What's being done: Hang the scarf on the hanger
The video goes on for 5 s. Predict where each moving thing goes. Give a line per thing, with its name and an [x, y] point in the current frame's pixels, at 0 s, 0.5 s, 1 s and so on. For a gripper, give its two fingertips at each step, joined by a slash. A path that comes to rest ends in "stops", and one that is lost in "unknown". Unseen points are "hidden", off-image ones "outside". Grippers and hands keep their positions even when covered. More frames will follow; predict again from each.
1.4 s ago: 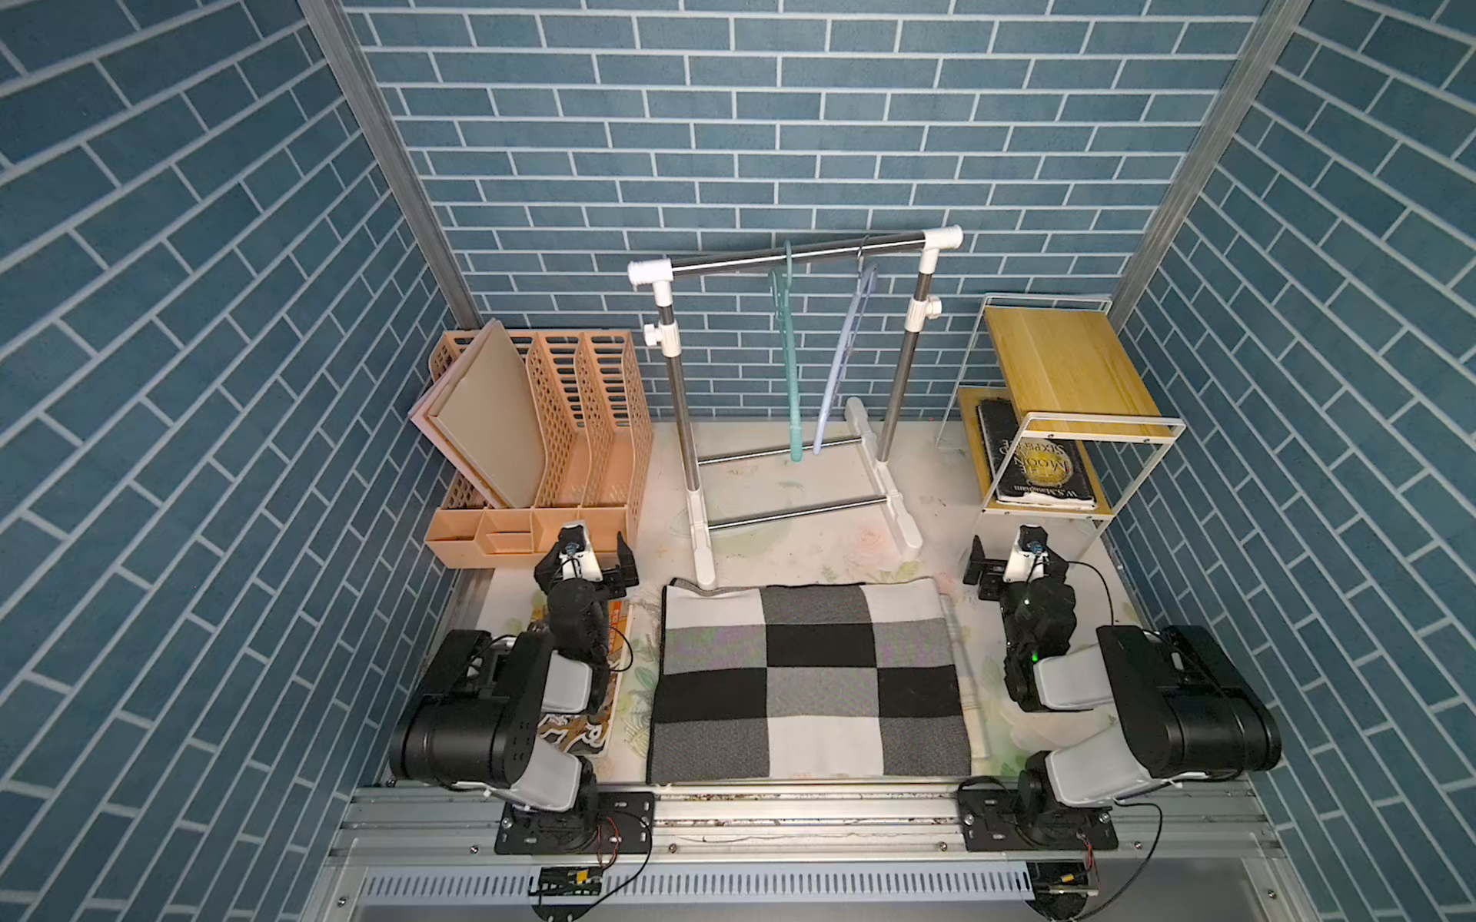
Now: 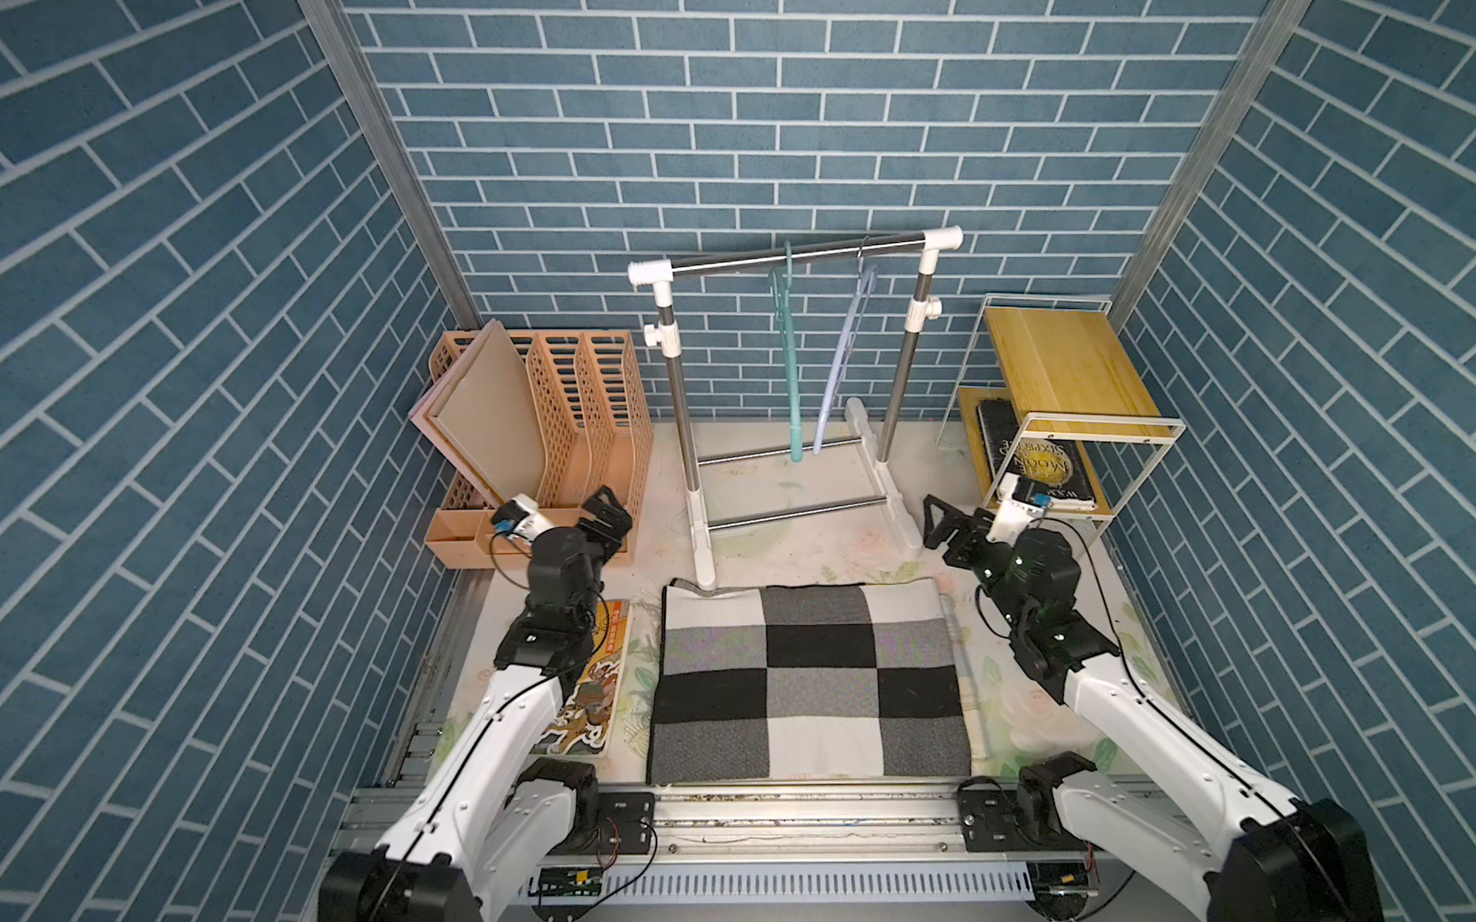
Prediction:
light blue hanger: [844, 355] [844, 355] [844, 355] [844, 355] [849, 356] [861, 357] [873, 355] [887, 360] [916, 409] [941, 510] [926, 590]
robot's left gripper: [572, 529]/[608, 488] [677, 565]/[724, 542] [686, 571]/[732, 551] [687, 574]/[734, 555] [687, 575]/[735, 556] [687, 574]/[735, 556] [687, 573]/[734, 554] [686, 572]/[733, 553] [681, 572]/[729, 553] [720, 581]/[771, 571] [753, 609]/[812, 601]
robot's right gripper: [928, 498]/[975, 511] [871, 439]/[928, 450] [828, 353]/[887, 368] [809, 348]/[864, 360] [829, 352]/[865, 360] [853, 350]/[865, 352] [857, 349]/[864, 350] [865, 333]/[872, 333] [909, 406]/[916, 406] [943, 528]/[950, 527] [920, 606]/[926, 605]

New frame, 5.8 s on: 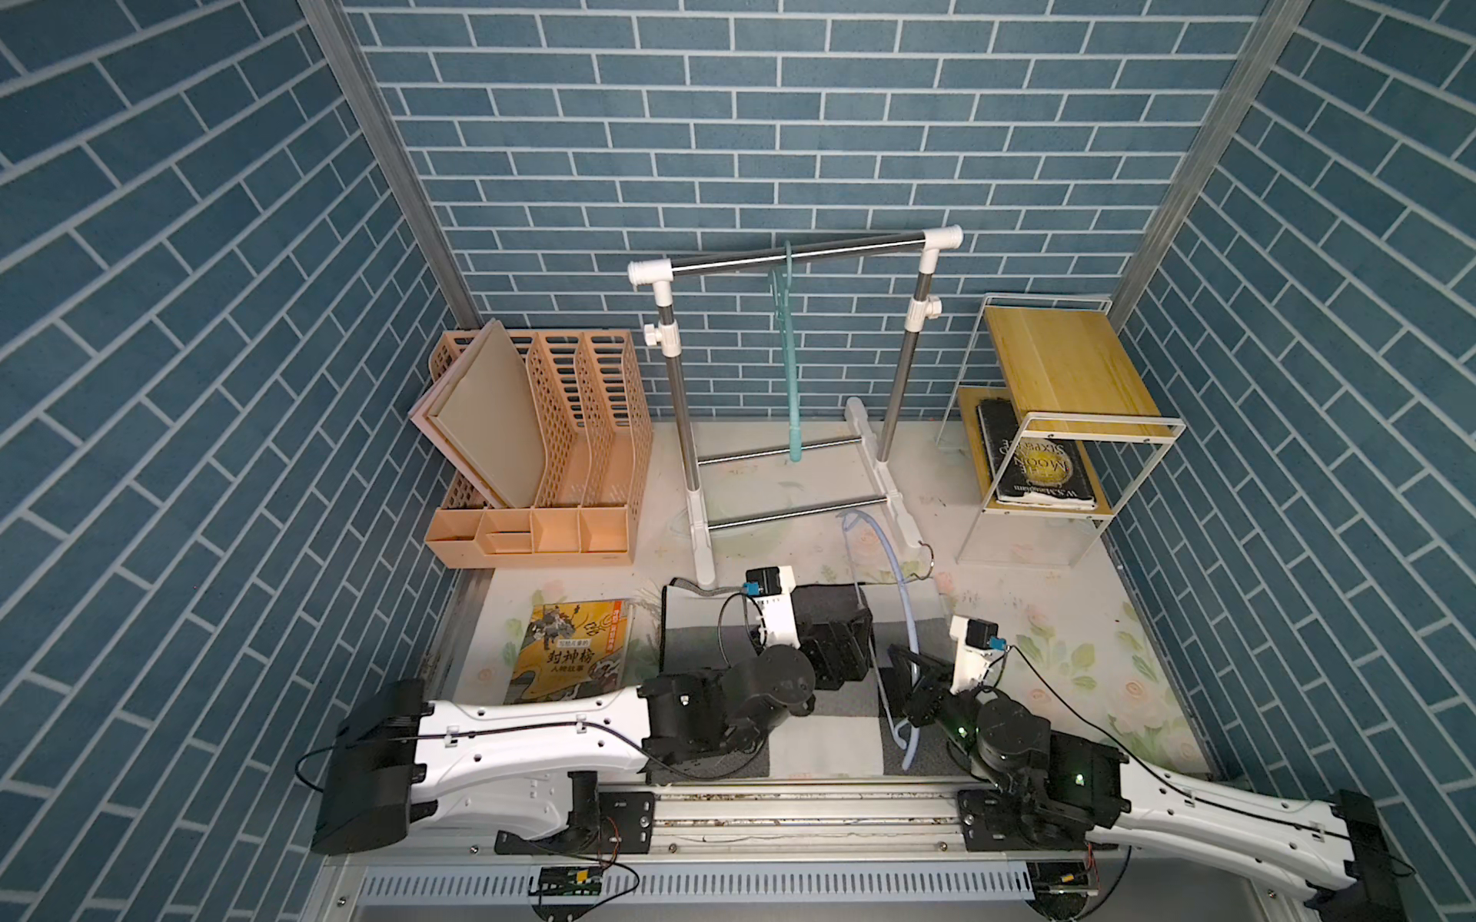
light blue hanger: [888, 632] [889, 646] [890, 650] [890, 650] [885, 653] [876, 657] [848, 672] [834, 675] [823, 676] stops
robot's left gripper: [812, 618]/[870, 615] [854, 605]/[921, 596] [877, 600]/[937, 598] [906, 583]/[954, 585] [909, 582]/[912, 583] [882, 585]/[886, 585] [834, 600]/[837, 600] [804, 605]/[807, 605] [790, 613]/[792, 613] stops
robot's right gripper: [890, 650]/[894, 650] [887, 668]/[892, 668] [886, 667]/[891, 667] [884, 667]/[889, 667] [882, 667]/[889, 668] [869, 660]/[911, 658] [909, 637]/[961, 636] [906, 601]/[950, 611] [925, 627]/[959, 642] [927, 635]/[957, 648] [934, 642]/[944, 646]

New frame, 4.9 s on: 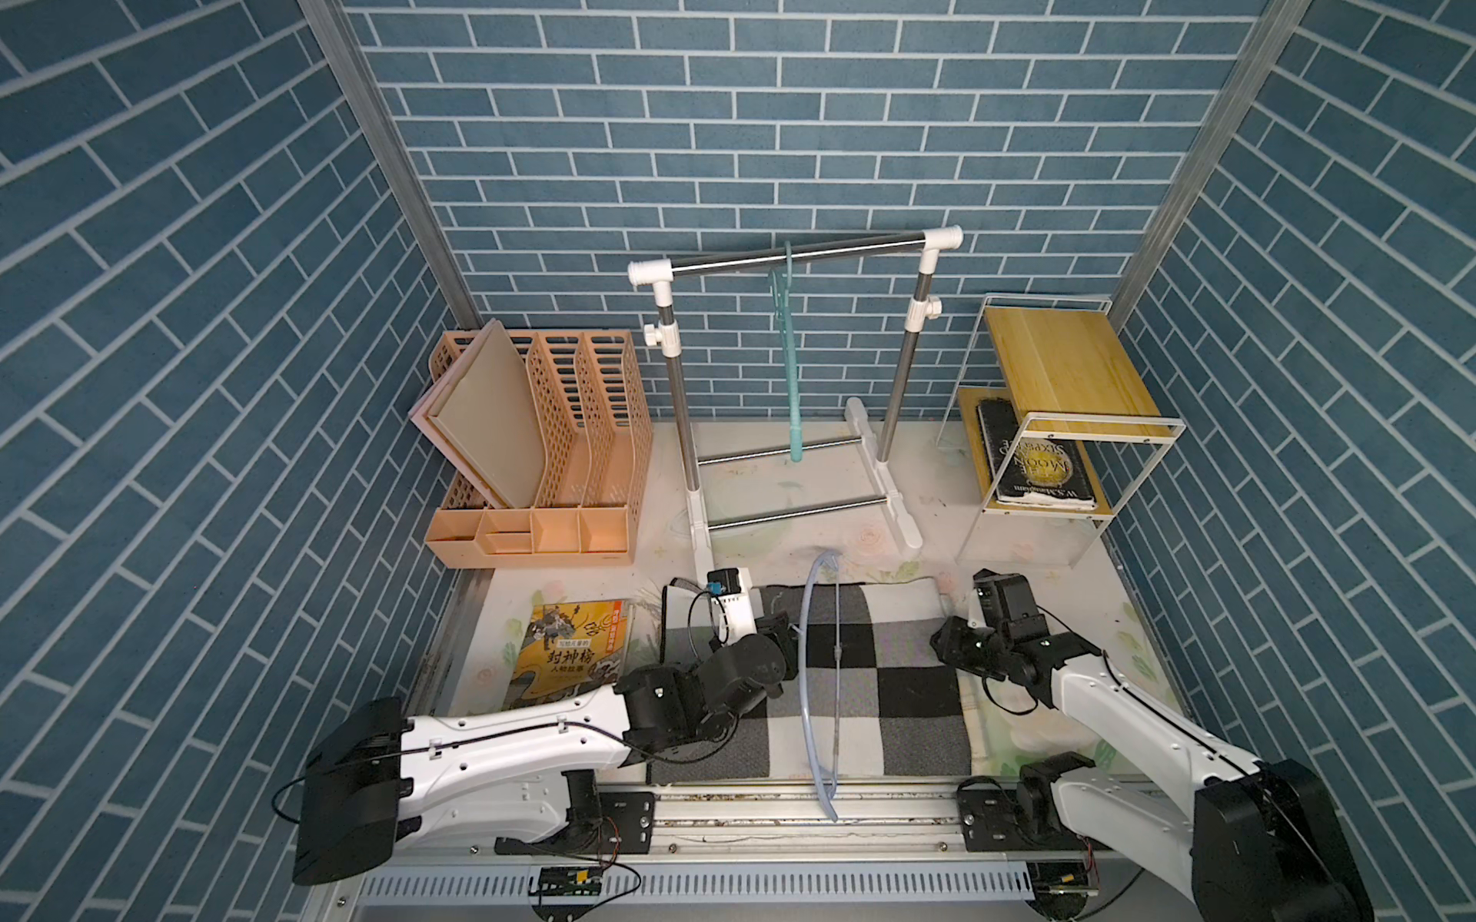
black, grey and white checked scarf: [809, 680] [809, 680] [802, 679] [795, 678] [782, 677] [765, 676] stops
robot's left gripper: [784, 616]/[787, 616] [782, 617]/[785, 616] [780, 617]/[783, 616] [772, 618]/[775, 618] [770, 619]/[772, 618] [780, 619]/[783, 619] [774, 623]/[776, 623] [764, 623]/[766, 622] [755, 628]/[758, 627] [784, 616]/[787, 616] [812, 612]/[815, 611]
robot's right gripper: [932, 641]/[947, 647] [935, 632]/[937, 633] [907, 624]/[909, 624] [849, 624]/[851, 624] [814, 628]/[816, 628] [794, 607]/[795, 607] [768, 617]/[769, 618] [763, 624]/[777, 633] [781, 632]/[799, 639] [823, 638]/[846, 640] [813, 656]/[842, 650]

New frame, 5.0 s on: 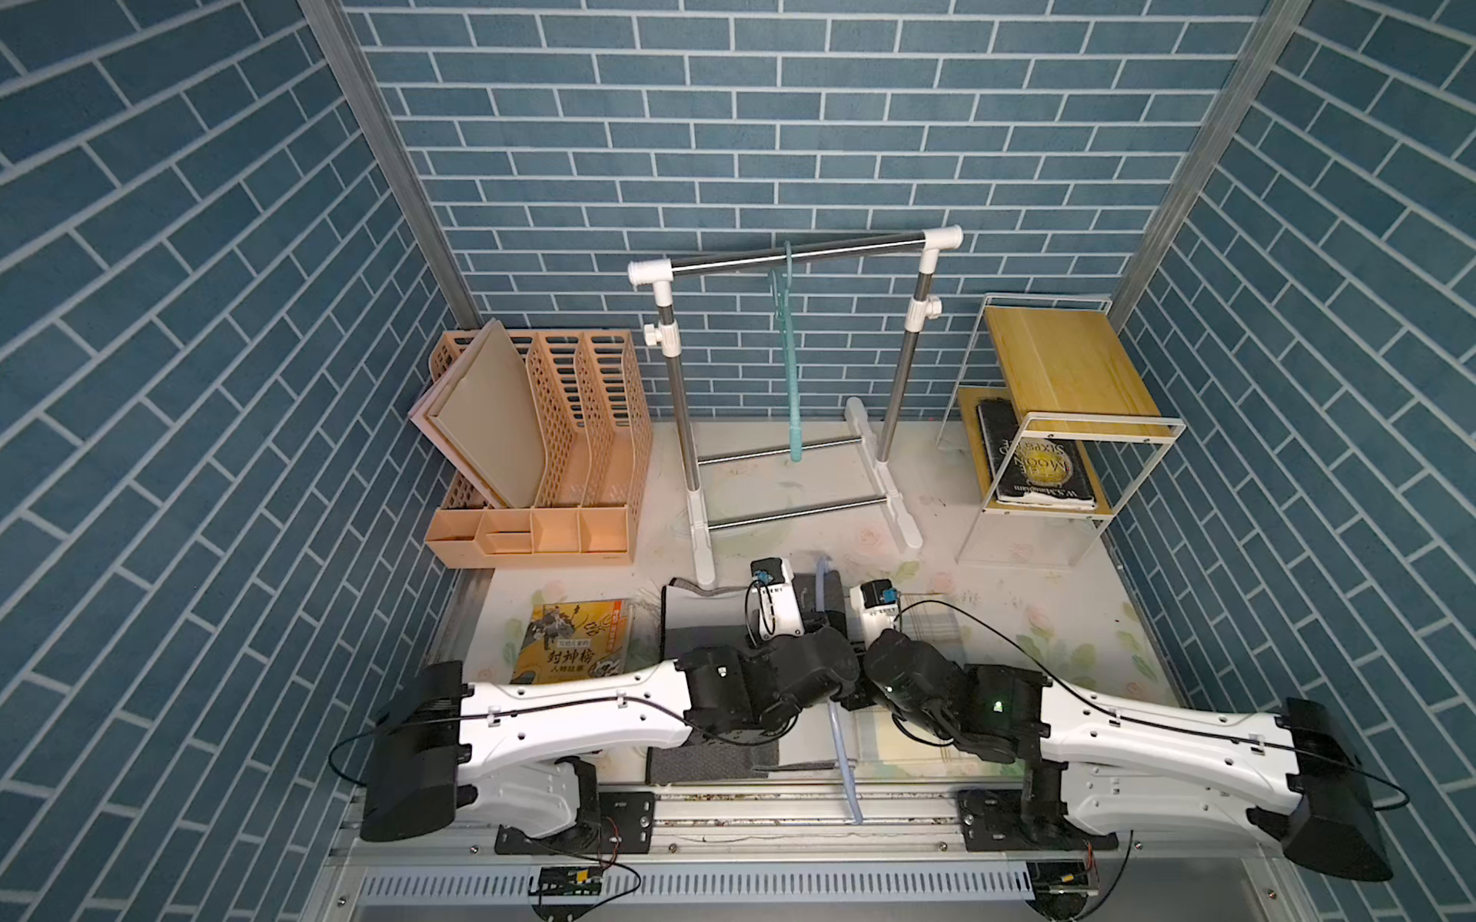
light blue hanger: [833, 680] [837, 680] [856, 673] [872, 671] [876, 671] [878, 670] [888, 669] [894, 668] [887, 664] [873, 661] [860, 659]
robot's left gripper: [812, 612]/[815, 611] [816, 612]/[820, 612] [803, 615]/[844, 609] [731, 615]/[784, 598] [750, 648]/[798, 634] [764, 658]/[801, 646] [785, 647]/[788, 646] [785, 643]/[788, 642] [759, 636]/[762, 635] [719, 644]/[723, 643] [696, 647]/[699, 646]
robot's right gripper: [813, 656]/[842, 650] [816, 656]/[836, 652] [835, 655]/[841, 654] [852, 647]/[857, 647] [856, 645]/[861, 645] [860, 645]/[865, 645] [878, 647]/[891, 647] [885, 645]/[891, 645] [880, 639]/[886, 639] [864, 635]/[870, 635] [852, 633]/[858, 633]

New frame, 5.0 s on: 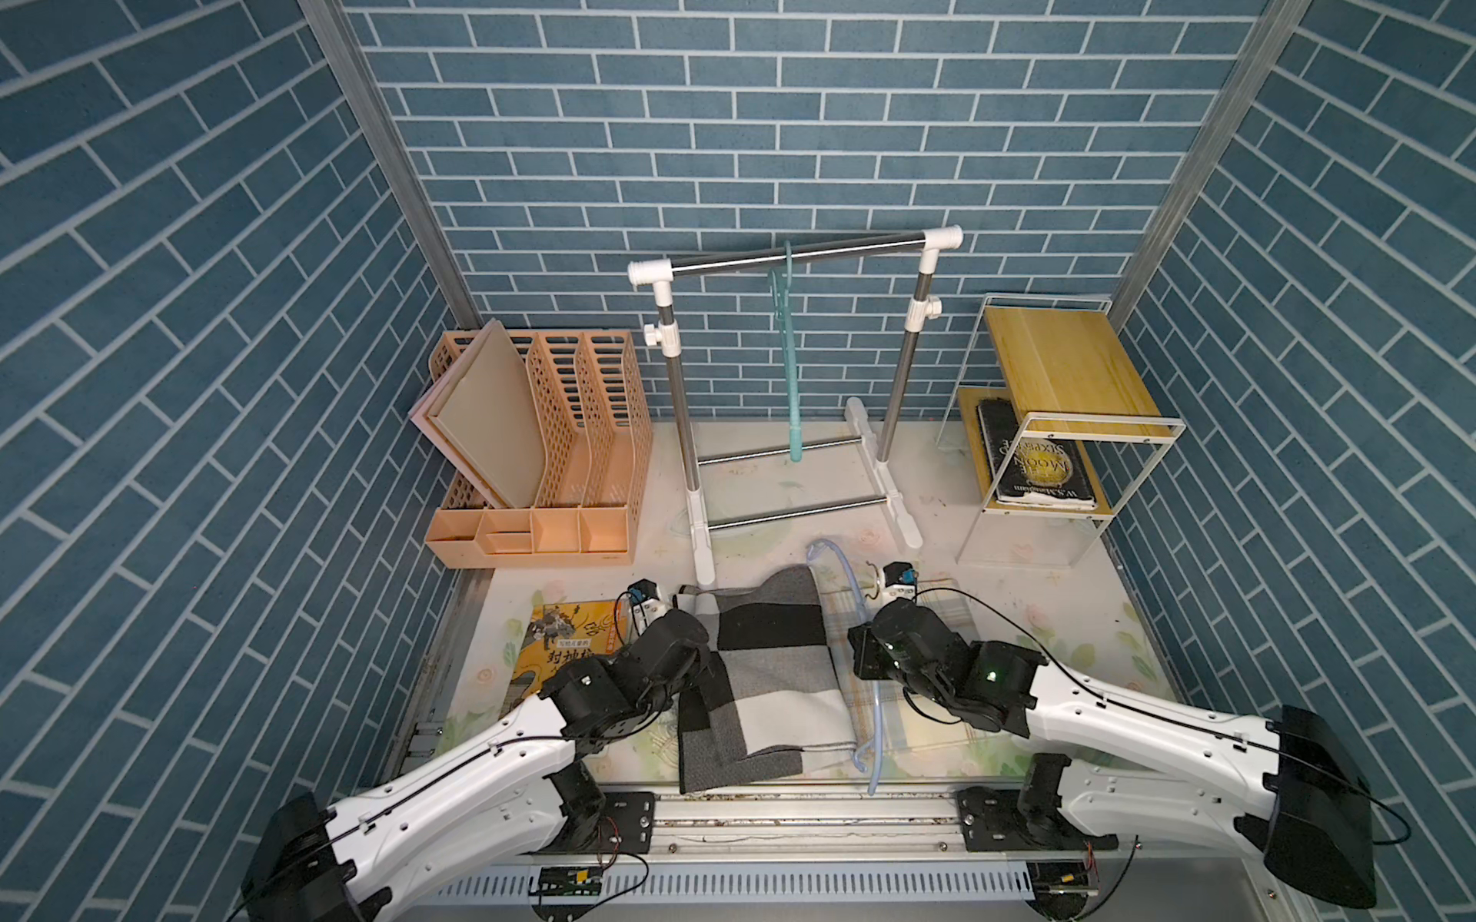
robot's left gripper: [696, 647]/[699, 646] [677, 654]/[681, 653] [688, 647]/[691, 646] [657, 682]/[691, 666] [669, 701]/[722, 679] [691, 744]/[736, 731] [715, 733]/[717, 733] [678, 737]/[682, 736] [649, 761]/[703, 748] [663, 659]/[718, 640] [673, 617]/[708, 597]

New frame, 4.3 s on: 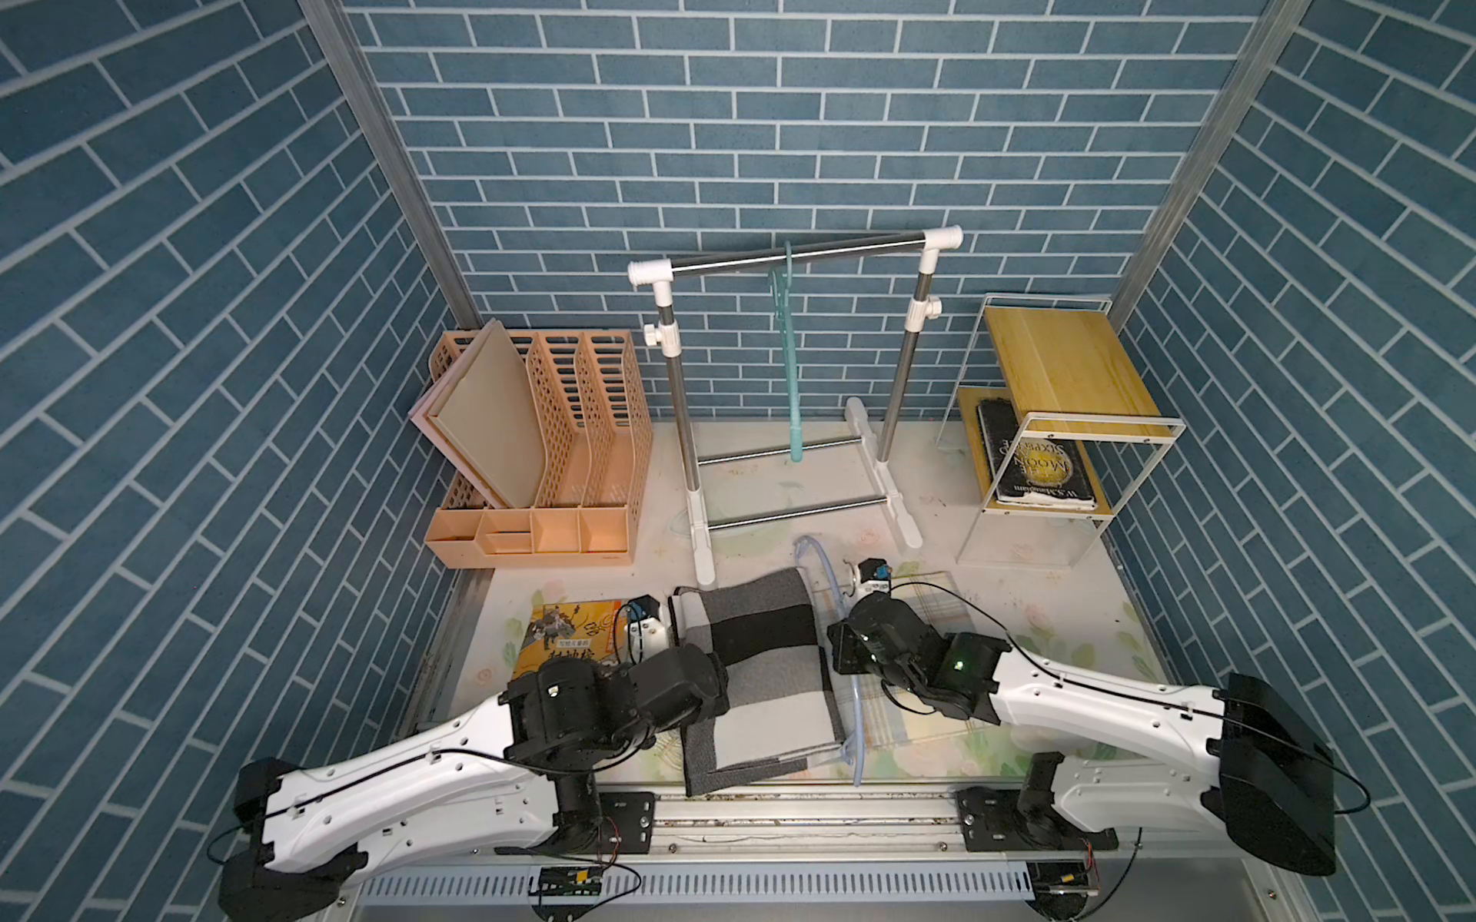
light blue hanger: [842, 655] [843, 655] [843, 655] [844, 653] [843, 645] [842, 637] [847, 618] [861, 583] [879, 561] [907, 541] [922, 507]
black, grey and white checked scarf: [756, 678] [757, 678] [758, 679] [759, 679] [762, 675] [764, 671] [781, 653] [821, 615] [850, 598] [877, 588] [902, 549]
robot's left gripper: [662, 693]/[725, 677] [658, 638]/[701, 615] [678, 614]/[709, 596] [689, 601]/[691, 600] [676, 602]/[680, 599] [638, 590]/[689, 562] [636, 536]/[688, 509] [637, 489]/[690, 469] [656, 463]/[705, 453] [720, 421]/[774, 446] [679, 441]/[742, 456]
robot's right gripper: [830, 631]/[836, 631] [829, 631]/[835, 631] [830, 630]/[836, 630] [832, 631]/[838, 631] [833, 632]/[839, 632] [834, 630]/[840, 630] [824, 588]/[830, 588] [827, 553]/[833, 551] [853, 528]/[860, 525] [880, 517]/[887, 514] [897, 478]/[904, 477]

